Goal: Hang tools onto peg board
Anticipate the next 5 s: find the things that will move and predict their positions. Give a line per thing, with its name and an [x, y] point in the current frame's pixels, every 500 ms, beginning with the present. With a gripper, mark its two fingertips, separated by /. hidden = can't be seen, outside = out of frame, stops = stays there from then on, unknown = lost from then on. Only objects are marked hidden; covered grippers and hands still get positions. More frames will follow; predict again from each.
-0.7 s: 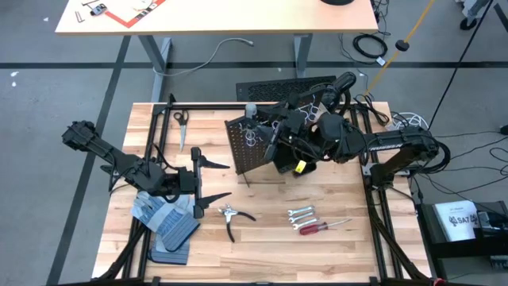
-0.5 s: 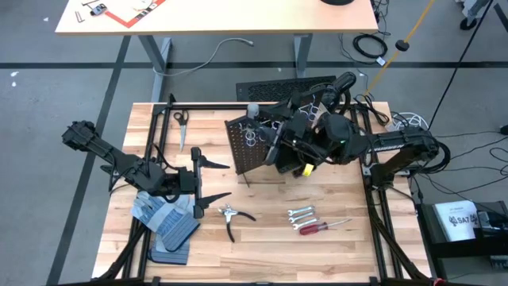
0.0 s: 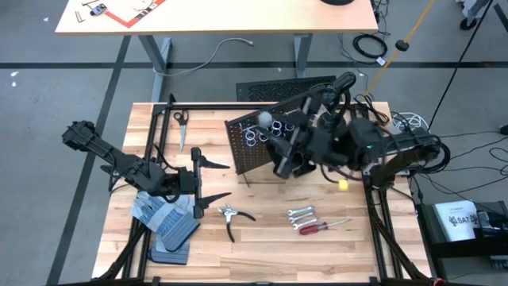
gray and black screwdriver: [264, 130] [277, 160] [289, 190] [299, 213] [297, 210] stops
robot's left gripper: [230, 167]/[232, 192] [231, 167]/[232, 193] [231, 167]/[232, 193] [231, 167]/[232, 193] [231, 167]/[232, 193] [231, 167]/[232, 193] [230, 167]/[232, 192] [225, 176]/[226, 185] [202, 180]/[202, 181] [197, 173]/[197, 173] [196, 177]/[196, 177]
robot's right gripper: [257, 123]/[261, 113] [266, 186]/[266, 176] [291, 217]/[289, 209] [288, 213]/[286, 207] [285, 207]/[283, 201] [284, 211]/[280, 202] [274, 219]/[269, 206] [270, 206]/[270, 206] [319, 176]/[319, 176] [336, 179]/[336, 179] [331, 178]/[331, 178]

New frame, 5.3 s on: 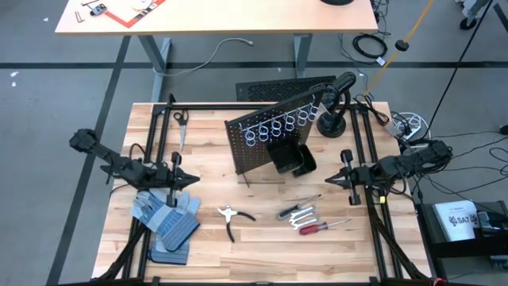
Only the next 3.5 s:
robot's left gripper: [200, 180]/[200, 180] [203, 177]/[203, 177] [203, 170]/[203, 171] [203, 166]/[203, 169] stops
robot's right gripper: [325, 181]/[325, 181] [324, 185]/[324, 185] [323, 180]/[323, 180] [320, 170]/[320, 170] stops

